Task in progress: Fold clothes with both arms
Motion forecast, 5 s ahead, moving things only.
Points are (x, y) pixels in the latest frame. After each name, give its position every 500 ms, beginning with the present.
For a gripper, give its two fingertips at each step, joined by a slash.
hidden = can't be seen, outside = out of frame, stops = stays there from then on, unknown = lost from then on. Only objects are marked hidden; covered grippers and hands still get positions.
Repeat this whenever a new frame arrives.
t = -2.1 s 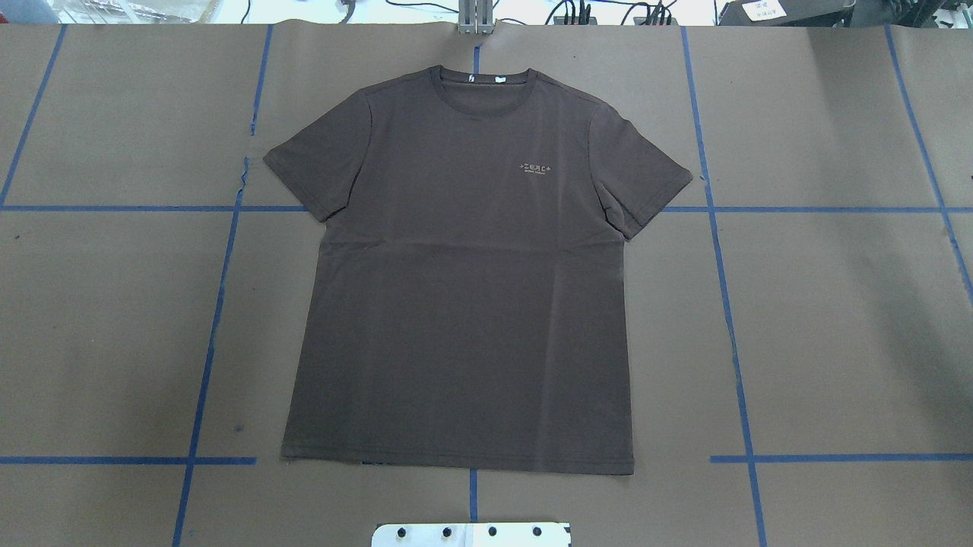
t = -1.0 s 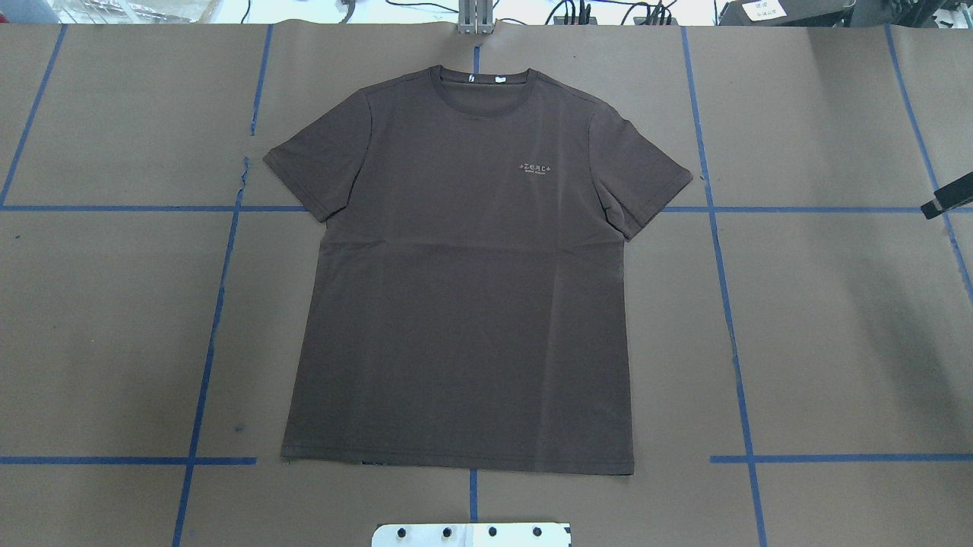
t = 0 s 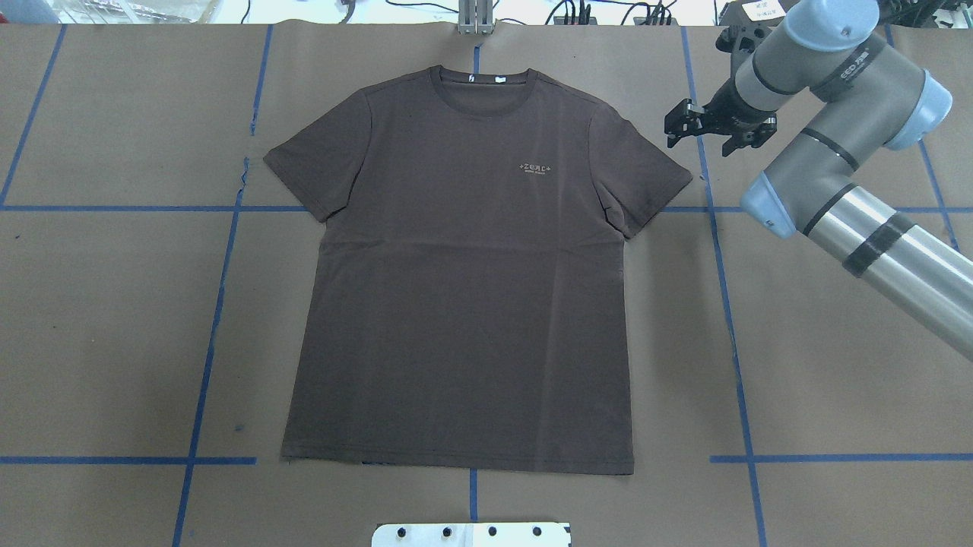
robot's left gripper: outside outside outside outside outside outside outside outside (112, 159)/(164, 153) (194, 148)/(243, 139) (225, 139)/(269, 132)
robot's right gripper: (675, 146)/(725, 153) (660, 155)/(703, 166) (666, 169)/(700, 178) (679, 178)/(686, 180) (657, 167)/(658, 167) (583, 144)/(583, 144) (556, 134)/(560, 135) (531, 119)/(566, 131) (558, 116)/(608, 135) (613, 113)/(662, 136) (630, 123)/(680, 146)

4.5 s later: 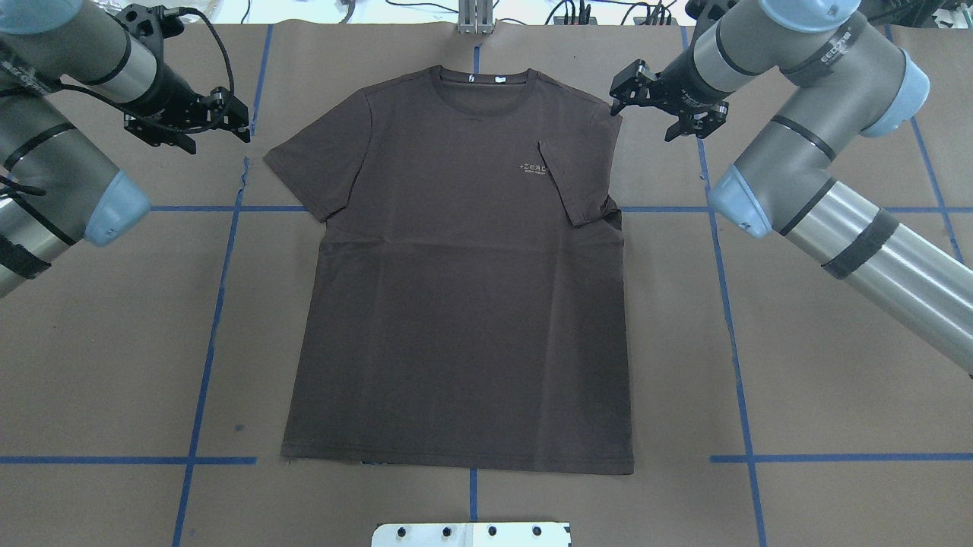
robot's left gripper: (195, 148)/(244, 139) (226, 139)/(269, 132) (247, 154)/(282, 150) (257, 164)/(282, 161) (261, 164)/(282, 162) (261, 165)/(281, 164) (267, 165)/(277, 164) (296, 146)/(297, 146) (342, 136)/(343, 136) (372, 145)/(373, 145) (376, 143)/(380, 143)
robot's right gripper: (614, 114)/(664, 137) (631, 123)/(680, 146) (643, 131)/(693, 154) (652, 137)/(702, 161) (653, 140)/(703, 162) (653, 140)/(703, 163) (653, 142)/(702, 165) (653, 142)/(703, 165) (654, 144)/(704, 166) (657, 149)/(707, 171) (653, 154)/(702, 176)

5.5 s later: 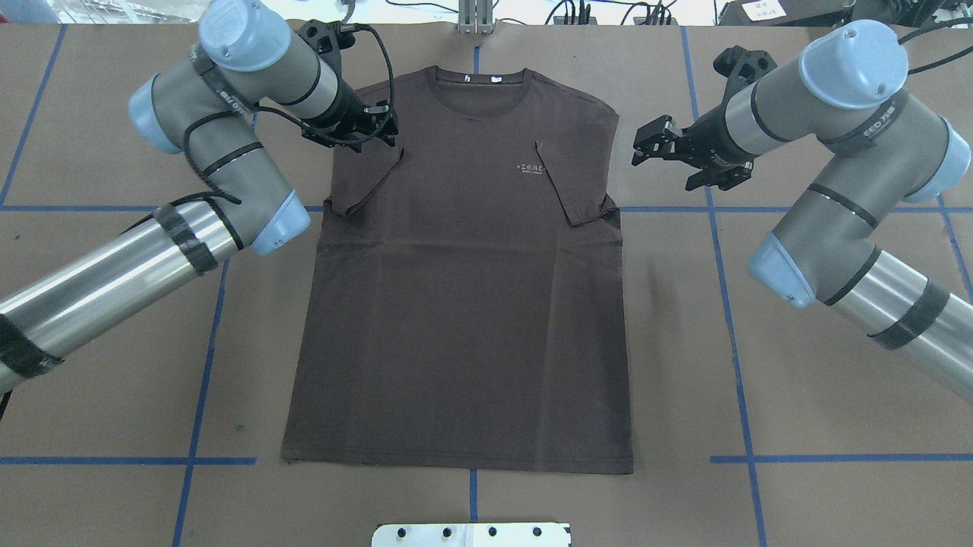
robot's left gripper: (348, 167)/(388, 158) (333, 222)/(374, 210) (312, 242)/(354, 228) (316, 251)/(361, 235) (322, 261)/(366, 247) (322, 262)/(366, 248) (329, 314)/(376, 297) (279, 412)/(329, 396) (273, 453)/(322, 438) (270, 458)/(316, 444) (275, 457)/(307, 447)
robot's right gripper: (608, 191)/(657, 218) (581, 339)/(629, 369) (604, 437)/(650, 468) (614, 459)/(654, 486) (610, 463)/(643, 485) (624, 468)/(625, 468) (621, 463)/(622, 463) stops

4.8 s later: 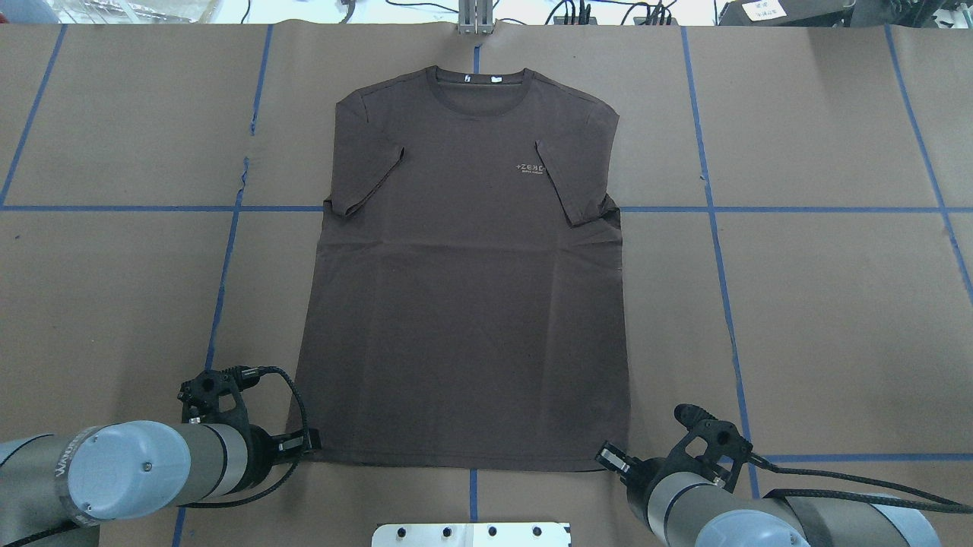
dark brown t-shirt: (465, 272) (465, 272) (467, 275) (483, 313) (484, 295) (485, 257) (484, 221) (485, 212) stops
robot's left gripper: (271, 458)/(312, 446) (280, 455)/(300, 449) (302, 457)/(302, 457) (309, 504)/(310, 503) (312, 420)/(312, 420) (339, 266)/(339, 266) (329, 182)/(330, 182) (335, 165)/(335, 165) (326, 147)/(333, 145) (315, 154)/(335, 146) (312, 160)/(332, 152)
robot's right gripper: (619, 461)/(620, 462) (619, 461)/(620, 462) (632, 470)/(633, 470) (678, 502)/(679, 502) (659, 412)/(660, 412) (626, 253)/(627, 254) (630, 164)/(631, 164) (621, 139)/(622, 139) (612, 134)/(614, 135) (596, 143)/(628, 160) (627, 229)/(663, 252)

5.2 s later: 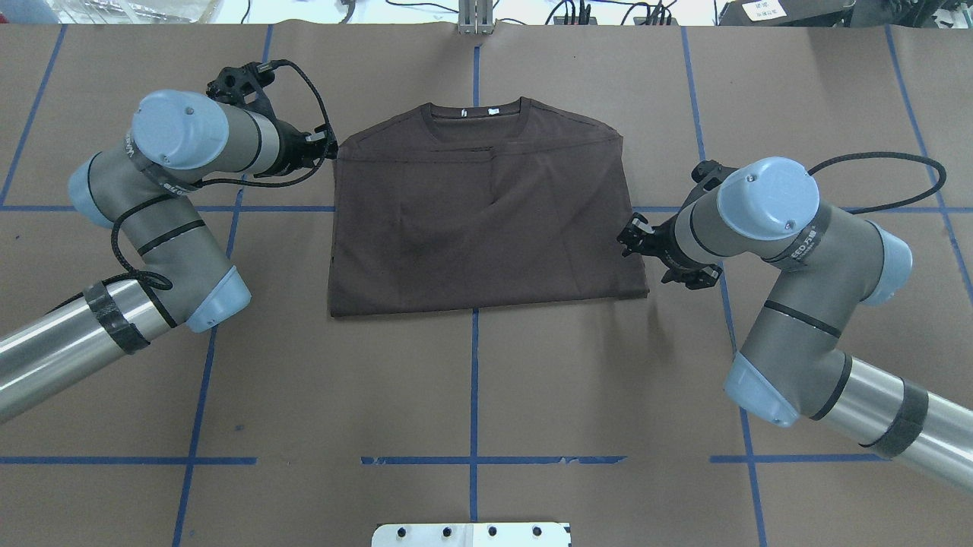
dark brown t-shirt: (485, 211) (485, 211) (485, 211) (485, 211) (486, 217) (526, 282) (562, 355) (564, 363) stops
robot's left gripper: (312, 162)/(332, 154) (312, 164)/(332, 156) (311, 166)/(330, 157) (310, 166)/(330, 158) (311, 166)/(330, 158) (320, 171)/(339, 163) (328, 199)/(348, 188) (351, 277)/(373, 261) (359, 351)/(383, 335) (355, 370)/(378, 355) (359, 370)/(377, 359)
robot's right gripper: (628, 251)/(664, 275) (624, 276)/(658, 297) (633, 289)/(652, 300) (644, 297)/(645, 297) (651, 304)/(652, 304) (665, 405)/(665, 405) outside (658, 468)/(717, 500) (673, 371)/(730, 411) (675, 357)/(731, 397) (680, 350)/(736, 391)

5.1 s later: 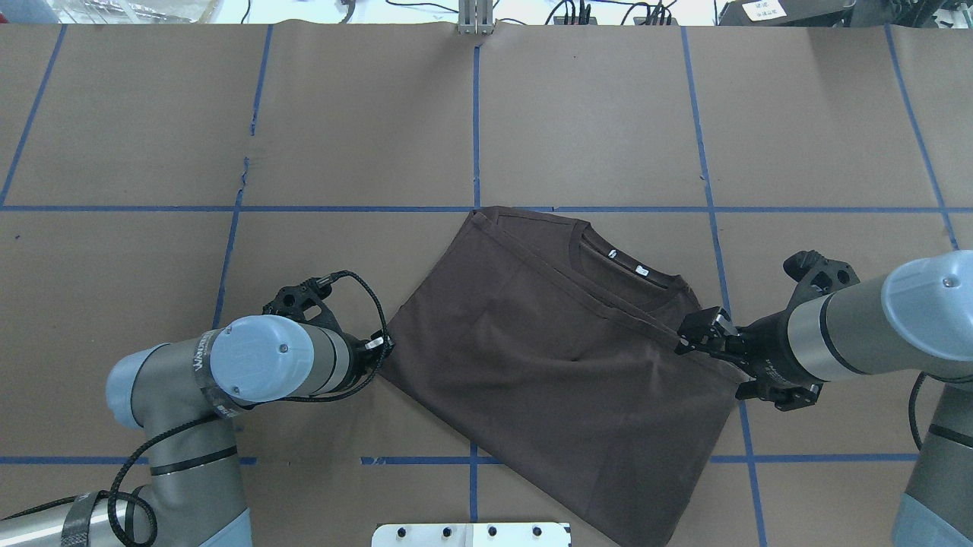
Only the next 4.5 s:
dark brown t-shirt: (564, 363) (564, 363) (564, 363) (564, 363) (564, 363) (564, 363) (564, 363) (562, 361) (540, 344) (496, 300)
robot's left gripper: (360, 369)/(377, 359) (370, 360)/(377, 356) (371, 353)/(373, 352) (359, 359)/(376, 350) (360, 360)/(383, 349) (357, 361)/(379, 350) (362, 358)/(377, 351) (375, 350)/(376, 349) (350, 273)/(351, 272) (363, 157)/(364, 157)
robot's right gripper: (681, 350)/(736, 391) (685, 350)/(740, 391) (686, 349)/(742, 390) (687, 347)/(743, 388) (688, 346)/(744, 387) (689, 346)/(744, 387) (687, 346)/(742, 387) (687, 346)/(742, 387) (688, 328)/(742, 371) (676, 300)/(727, 343)

